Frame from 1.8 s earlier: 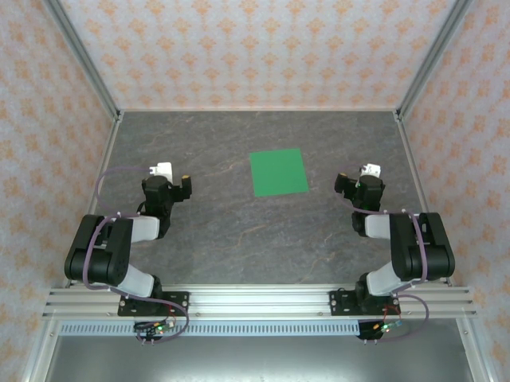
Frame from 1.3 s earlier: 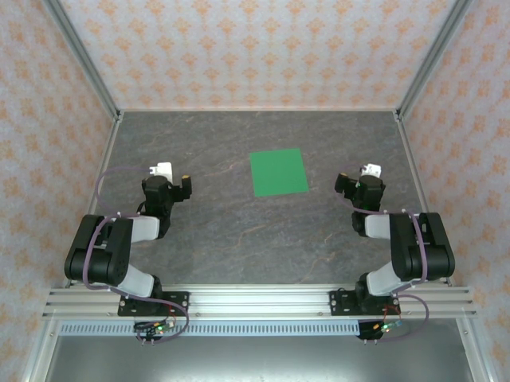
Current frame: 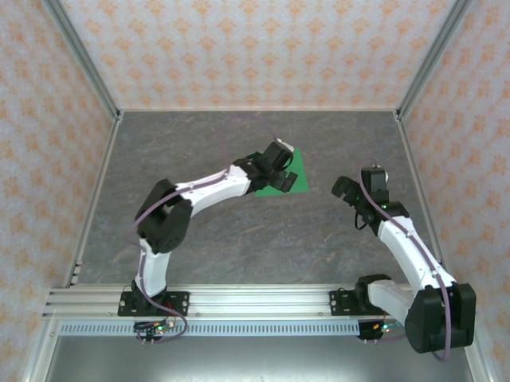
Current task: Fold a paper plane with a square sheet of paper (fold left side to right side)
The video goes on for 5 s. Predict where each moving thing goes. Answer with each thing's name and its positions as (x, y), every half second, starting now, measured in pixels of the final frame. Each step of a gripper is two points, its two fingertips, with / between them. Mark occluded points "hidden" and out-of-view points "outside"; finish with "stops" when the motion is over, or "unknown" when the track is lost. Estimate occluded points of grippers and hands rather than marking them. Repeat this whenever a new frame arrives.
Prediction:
green square paper sheet: (279, 172) (280, 172) (278, 174) (266, 188) (255, 202) stops
robot's left gripper: (264, 163)/(288, 177) (270, 172)/(292, 185) (269, 178)/(291, 188) (252, 194)/(275, 205) (241, 206)/(265, 218) (229, 201)/(252, 202) (233, 208)/(254, 209) (233, 208)/(252, 209) (234, 208)/(252, 208) (235, 207)/(253, 208) (212, 190)/(230, 187)
robot's right gripper: (342, 186)/(367, 200) (342, 188)/(367, 202) (341, 187)/(366, 201) (340, 187)/(366, 201) (336, 189)/(361, 202) (281, 180)/(308, 185) (265, 181)/(290, 185) (263, 185)/(285, 187) (259, 188)/(280, 190) (256, 193)/(269, 194) (256, 196)/(262, 197)

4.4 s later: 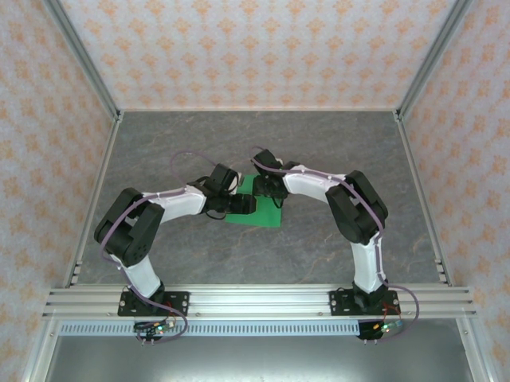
green square paper sheet: (254, 201) (251, 202) (265, 184) (261, 166) (246, 172) (250, 170) (256, 184) (255, 212) stops
robot's left gripper: (235, 207)/(253, 208) (218, 195)/(237, 192) (208, 182)/(224, 179) (214, 161)/(226, 167) (228, 166)/(234, 176) (230, 170)/(230, 170) (232, 186)/(232, 186) (234, 211)/(234, 211) (235, 210)/(235, 210) (234, 211)/(235, 211) (236, 206)/(239, 205)
robot's right gripper: (258, 191)/(274, 192) (254, 198)/(260, 200) (266, 174)/(270, 176) (255, 160)/(257, 159) (248, 166)/(249, 164) (256, 163)/(259, 160) (282, 164)/(308, 161) (302, 165)/(333, 166) (274, 190)/(285, 193) (275, 200)/(282, 202) (275, 201)/(283, 202)

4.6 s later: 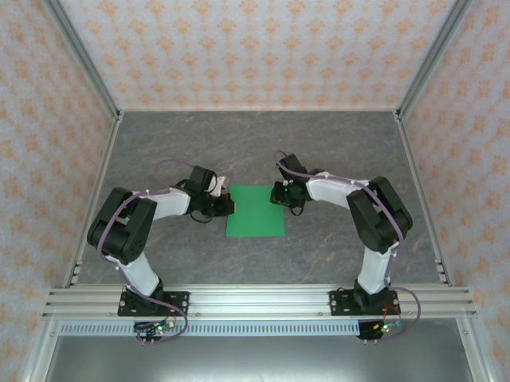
green square paper sheet: (256, 211) (258, 209) (259, 208) (260, 208) (261, 207) (261, 207) (262, 206) (262, 206) (266, 207) stops
robot's left gripper: (234, 210)/(234, 210) (235, 205)/(240, 204) (245, 203)/(255, 200) (251, 204)/(260, 201) (252, 204)/(261, 201) (254, 200)/(261, 198) (254, 201)/(260, 199) (254, 201)/(260, 199) (243, 197)/(254, 194) (247, 208)/(258, 205) (252, 206)/(263, 203)
robot's right gripper: (275, 200)/(282, 202) (275, 201)/(283, 202) (275, 201)/(282, 202) (271, 198)/(278, 199) (275, 196)/(283, 199) (264, 194)/(270, 198) (260, 194)/(265, 198) (261, 197)/(262, 197) (272, 203)/(273, 203) (277, 204)/(278, 205) (278, 202)/(279, 202)

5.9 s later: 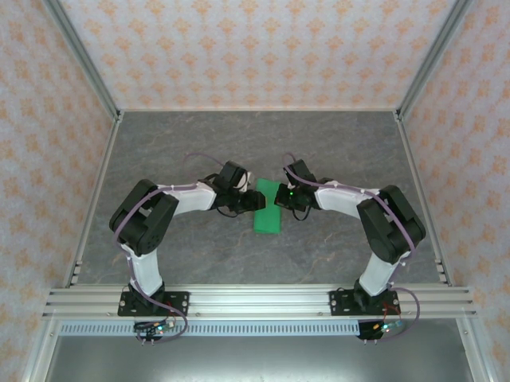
robot's left gripper: (255, 208)/(265, 206) (254, 208)/(265, 206) (254, 208)/(265, 207) (254, 208)/(265, 206) (254, 208)/(264, 207) (254, 208)/(265, 207) (254, 208)/(265, 207) (254, 208)/(265, 207) (254, 208)/(265, 207) (253, 207)/(265, 206) (250, 194)/(261, 193)
robot's right gripper: (279, 202)/(280, 202) (278, 202)/(282, 203) (288, 189)/(297, 192) (290, 192)/(300, 195) (290, 192)/(300, 195) (290, 192)/(300, 195) (290, 193)/(300, 196) (284, 194)/(288, 195) (279, 205)/(280, 206) stops

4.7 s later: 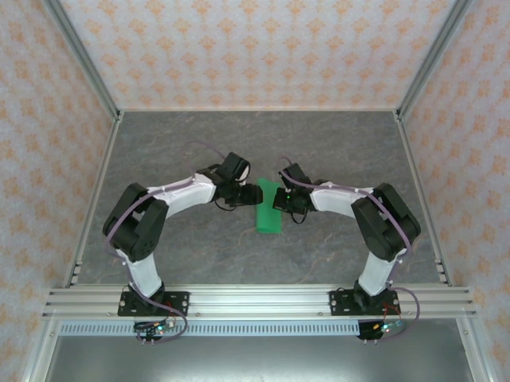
robot's left gripper: (247, 202)/(260, 200) (260, 197)/(268, 195) (260, 207)/(267, 206) (254, 211)/(261, 211) (250, 209)/(256, 208) (261, 211)/(266, 210) (261, 211)/(266, 211) (261, 211)/(266, 210) (259, 213)/(265, 212) (256, 227)/(262, 227) (252, 232)/(258, 233)
robot's right gripper: (279, 206)/(280, 206) (279, 206)/(280, 206) (279, 206)/(280, 206) (279, 206)/(280, 206) (279, 206)/(280, 206) (279, 206)/(280, 206) (279, 202)/(280, 202) (268, 189)/(269, 190) stops

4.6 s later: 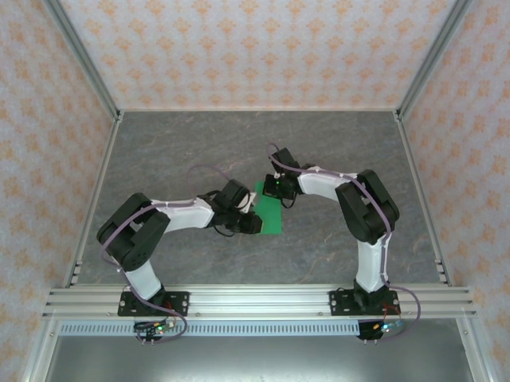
robot's left gripper: (255, 229)/(261, 229) (255, 222)/(261, 223) (262, 214)/(267, 213) (263, 216)/(268, 215) (263, 215)/(268, 215) (264, 212)/(269, 212) (267, 204)/(273, 203) (260, 201)/(265, 199) (262, 187)/(268, 185) (261, 173)/(266, 171) (236, 164)/(243, 161)
robot's right gripper: (268, 193)/(269, 193) (268, 193)/(269, 193) (268, 193)/(269, 193) (273, 187)/(274, 187) (280, 220)/(281, 220) (279, 223)/(280, 223) (280, 223)/(280, 223) (280, 223)/(280, 223) (280, 220)/(281, 220) (280, 220)/(281, 220) (285, 212)/(291, 213)

